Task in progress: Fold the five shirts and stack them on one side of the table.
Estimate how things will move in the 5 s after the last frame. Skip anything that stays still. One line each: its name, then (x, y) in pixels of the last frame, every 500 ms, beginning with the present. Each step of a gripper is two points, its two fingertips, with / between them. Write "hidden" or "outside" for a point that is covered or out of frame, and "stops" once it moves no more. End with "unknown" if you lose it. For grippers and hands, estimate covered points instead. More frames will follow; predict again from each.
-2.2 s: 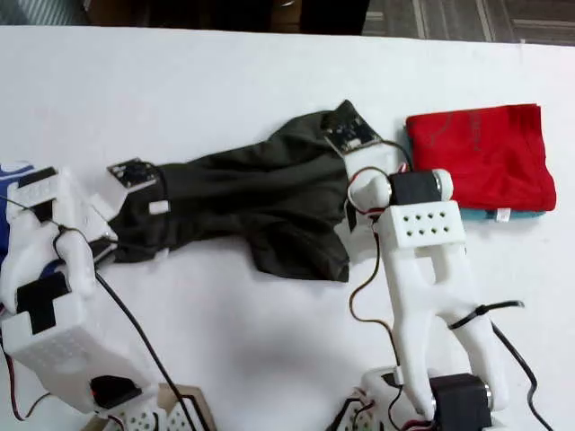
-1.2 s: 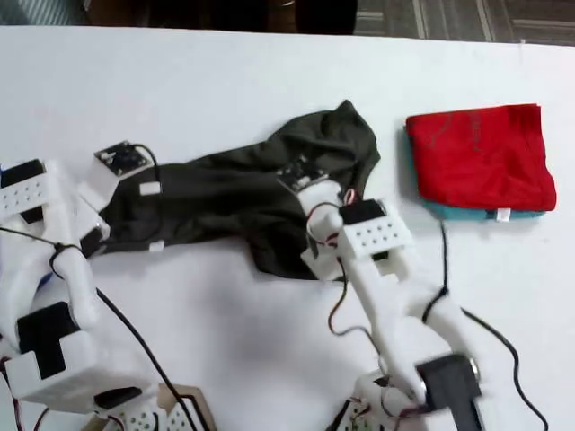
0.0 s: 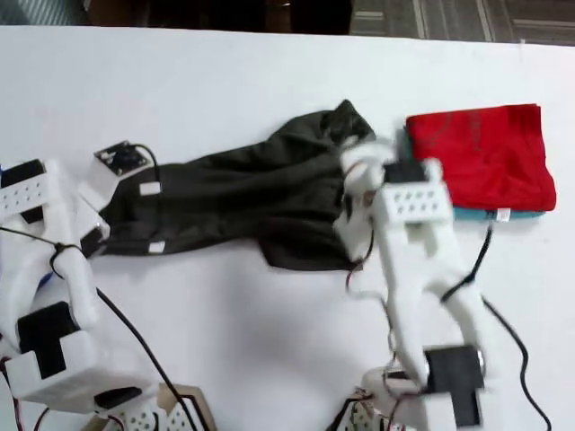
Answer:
dark olive printed T-shirt: (257, 194) (257, 194) (255, 191) (255, 190) (255, 190) (255, 191) (255, 192) (258, 189) (261, 184) (259, 176) (265, 187)
left gripper: (101, 230)/(95, 224) (101, 230)/(95, 224) (99, 231)/(94, 225) (99, 231)/(93, 225) (99, 231)/(93, 225) (103, 236)/(97, 231) (108, 244)/(102, 238) (113, 233)/(107, 228) (118, 219)/(112, 213) (106, 200)/(99, 195) (104, 214)/(96, 208)
right gripper: (354, 239)/(362, 235) (339, 239)/(358, 230) (345, 204)/(356, 200) (348, 222)/(366, 214) (342, 235)/(363, 226) (343, 233)/(358, 226) (346, 229)/(354, 226) (354, 212)/(361, 209) (364, 191)/(371, 188) (378, 153)/(388, 149) (400, 146)/(413, 143)

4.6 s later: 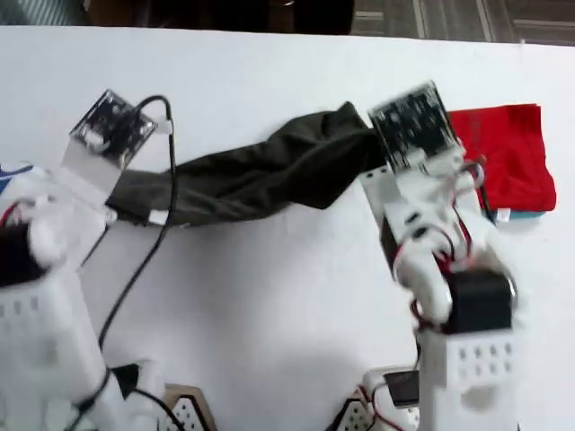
dark olive printed T-shirt: (258, 174) (267, 190) (284, 207) (294, 236) (304, 266) (314, 296) (313, 291) (302, 275) (283, 267) (263, 225) (257, 210)
left gripper: (102, 196)/(94, 190) (104, 218)/(96, 213) (58, 222)/(49, 216) (50, 231)/(38, 226) (41, 240)/(27, 235) (32, 249)/(16, 244) (30, 243)/(14, 240) (19, 230)/(4, 227) (29, 204)/(16, 200) (63, 144)/(53, 141) (95, 108)/(88, 105)
right gripper: (381, 143)/(392, 139) (405, 146)/(418, 144) (465, 167)/(482, 164) (494, 178)/(513, 177) (523, 190)/(543, 190) (553, 201)/(573, 203) (552, 201)/(573, 202) (533, 195)/(554, 194) (443, 100)/(461, 97) (373, 39)/(386, 37) (354, 43)/(364, 41)

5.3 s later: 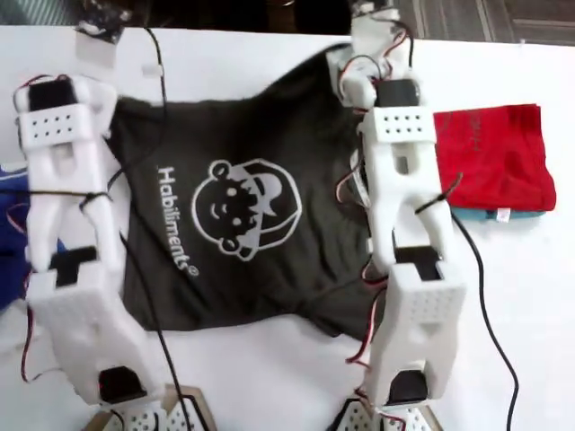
dark olive printed T-shirt: (257, 207) (264, 219) (267, 227) (270, 238) (272, 250) (273, 257) stops
left gripper: (109, 109)/(102, 105) (141, 144)/(134, 140) (159, 157)/(152, 153) (154, 195)/(147, 190) (145, 240)/(138, 235) (137, 267)/(128, 260) (133, 266)/(119, 254) (128, 265)/(110, 249) (127, 257)/(107, 239) (131, 239)/(113, 222) (136, 220)/(119, 206)
right gripper: (348, 56)/(357, 53) (346, 116)/(354, 114) (355, 122)/(364, 119) (364, 164)/(373, 160) (373, 218)/(382, 214) (381, 252)/(391, 247) (386, 257)/(401, 249) (392, 261)/(412, 250) (389, 252)/(411, 241) (372, 223)/(394, 214) (356, 193)/(377, 188)

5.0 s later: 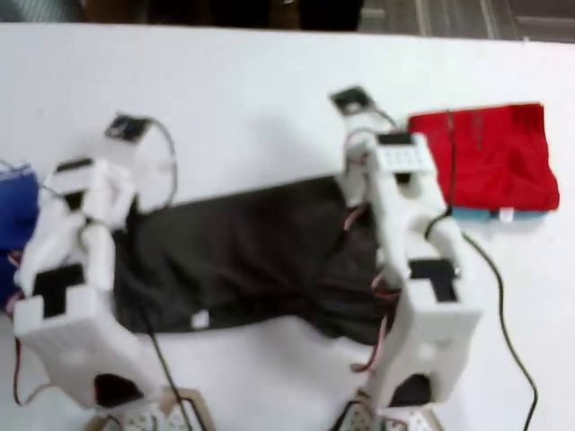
dark olive printed T-shirt: (271, 256) (270, 258) (270, 258) (272, 255) (274, 252) (277, 248) (279, 244) (276, 244) stops
left gripper: (136, 220)/(119, 206) (125, 207)/(110, 195) (132, 208)/(120, 201) (139, 214)/(131, 209) (142, 218)/(134, 214) (145, 227)/(136, 220) (149, 235)/(137, 226) (171, 285)/(158, 271) (164, 302)/(152, 289) (149, 294)/(140, 285) (145, 273)/(133, 262)
right gripper: (356, 193)/(377, 188) (360, 176)/(380, 171) (358, 175)/(377, 170) (360, 176)/(373, 172) (366, 173)/(373, 170) (374, 168)/(382, 166) (382, 164)/(390, 162) (390, 183)/(406, 178) (384, 277)/(403, 269) (368, 315)/(387, 303) (356, 316)/(375, 304)

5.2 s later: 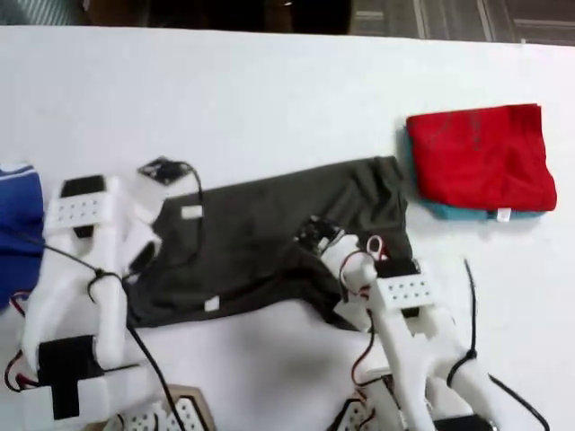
dark olive printed T-shirt: (273, 244) (273, 244) (271, 246) (271, 246) (271, 246) (271, 246) (266, 245) (259, 242) (254, 241) stops
left gripper: (145, 263)/(130, 251) (177, 277)/(167, 268) stops
right gripper: (352, 315)/(370, 303) (358, 303)/(366, 297) (357, 318)/(367, 310) (357, 324)/(367, 317) (358, 330)/(367, 324) (361, 326)/(369, 320) (365, 292)/(371, 287) (367, 236)/(374, 231) (376, 183)/(383, 179) (377, 201)/(391, 193) (363, 234)/(382, 222)

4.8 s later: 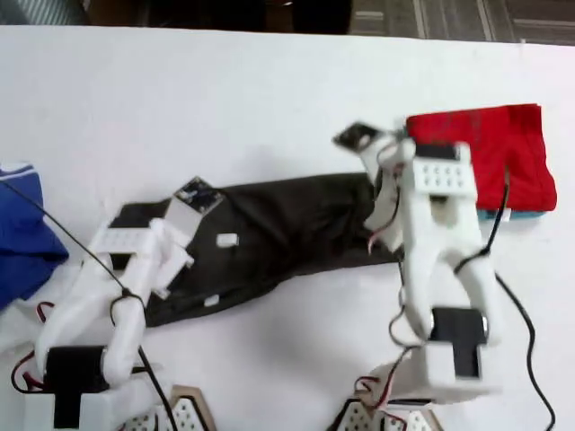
right gripper: (376, 237)/(394, 225) (345, 229)/(365, 218) (337, 225)/(356, 215) (333, 235)/(350, 226) (313, 228)/(327, 220) (300, 226)/(313, 218) (297, 235)/(309, 227) (293, 246)/(306, 237) (305, 238)/(318, 230) (331, 220)/(344, 212) (356, 201)/(370, 195)

